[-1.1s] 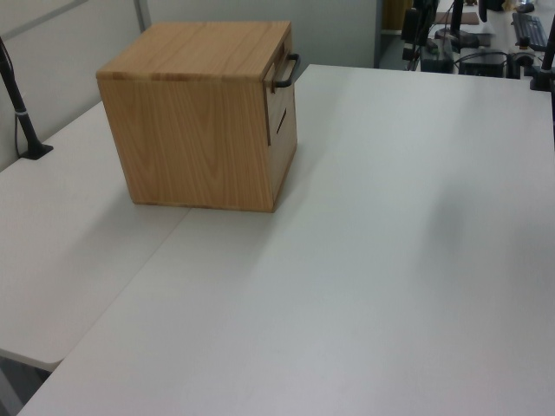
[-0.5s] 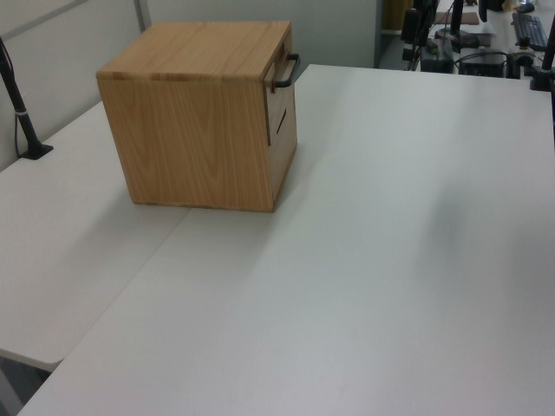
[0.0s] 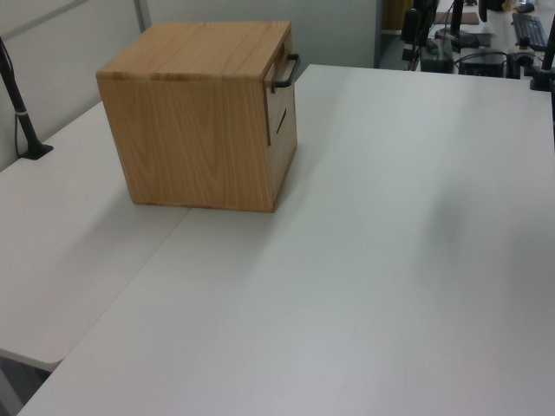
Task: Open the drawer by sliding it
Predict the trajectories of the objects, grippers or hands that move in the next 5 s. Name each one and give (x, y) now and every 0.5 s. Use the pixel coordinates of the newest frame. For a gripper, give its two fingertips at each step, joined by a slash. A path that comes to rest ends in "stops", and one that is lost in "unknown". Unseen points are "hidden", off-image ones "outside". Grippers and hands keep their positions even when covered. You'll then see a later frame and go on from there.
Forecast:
wooden drawer with black handle: (225, 86) (225, 86) (225, 86) (225, 86) (225, 86) (225, 86) (225, 86) (225, 86) (229, 86) (241, 86) (259, 86)
gripper: (420, 47)/(408, 61) (399, 46)/(373, 53) (350, 63)/(324, 55) (323, 71)/(304, 61) (316, 72)/(298, 62) (314, 70)/(296, 59) (301, 78)/(288, 70) (298, 69)/(291, 64) (298, 69)/(293, 65) (318, 69)/(312, 66) (339, 68)/(333, 66)

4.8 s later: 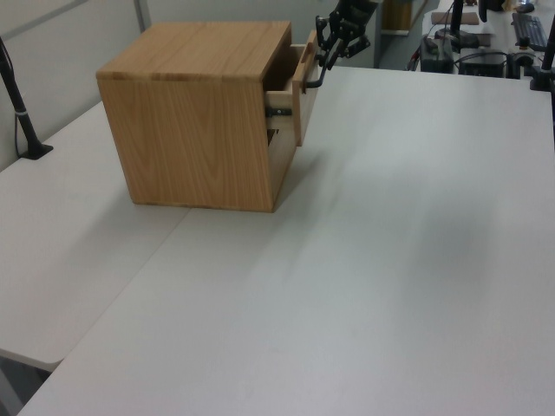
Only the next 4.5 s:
wooden drawer with black handle: (251, 86) (268, 86) (282, 86) (297, 86) (315, 84) (319, 86) stops
gripper: (328, 69)/(322, 66) (349, 68)/(342, 66) (358, 68)/(351, 66) (374, 67)/(367, 66) (395, 64)/(388, 64) (411, 44)/(388, 42) (422, 30)/(389, 28) (421, 26)/(392, 29) (414, 35)/(398, 49) (414, 35)/(401, 49)

